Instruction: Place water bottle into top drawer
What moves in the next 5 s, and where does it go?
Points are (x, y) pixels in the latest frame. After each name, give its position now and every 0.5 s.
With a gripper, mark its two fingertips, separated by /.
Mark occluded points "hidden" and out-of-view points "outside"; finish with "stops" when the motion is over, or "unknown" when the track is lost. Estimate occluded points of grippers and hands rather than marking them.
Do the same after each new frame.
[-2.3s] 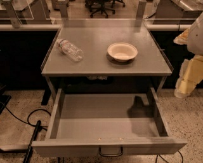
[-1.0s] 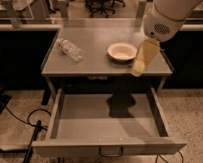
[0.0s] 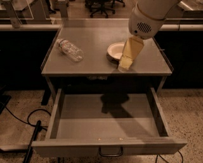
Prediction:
robot gripper: (122, 70)/(134, 33) (110, 67)/(123, 32) (103, 67)/(115, 33) (88, 62)/(101, 32) (79, 60)/(92, 31) (70, 57)/(83, 30) (62, 54)/(76, 30) (61, 55)/(75, 33) (62, 57)/(76, 37) (64, 59)/(77, 39) (66, 58)/(76, 42)

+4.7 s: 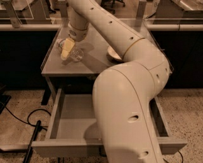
clear plastic water bottle: (70, 50) (70, 49) (69, 48) (69, 48) (70, 48) (73, 48) (74, 48) (77, 55) (81, 66) (82, 69) (87, 82)
robot gripper: (64, 59)/(77, 39) (68, 58)/(76, 44) (71, 56)/(75, 47) (71, 56)/(75, 47) (73, 56)/(77, 47) (76, 56)/(80, 47) (77, 56)/(81, 47) (80, 64)/(84, 54) (83, 77)/(89, 65) (84, 80)/(90, 68) (89, 93)/(95, 81)

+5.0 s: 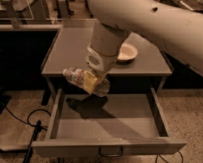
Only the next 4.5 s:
clear plastic water bottle: (87, 82) (91, 92) (92, 100) (90, 109) (89, 113) (92, 115) (97, 118) (98, 119) stops
robot gripper: (89, 93)/(95, 81) (93, 103)/(98, 91) (94, 110)/(99, 98) (91, 120)/(97, 109) (89, 124)/(95, 113) (91, 125)/(97, 115) (95, 128)/(102, 118) (96, 128)/(104, 120) stops

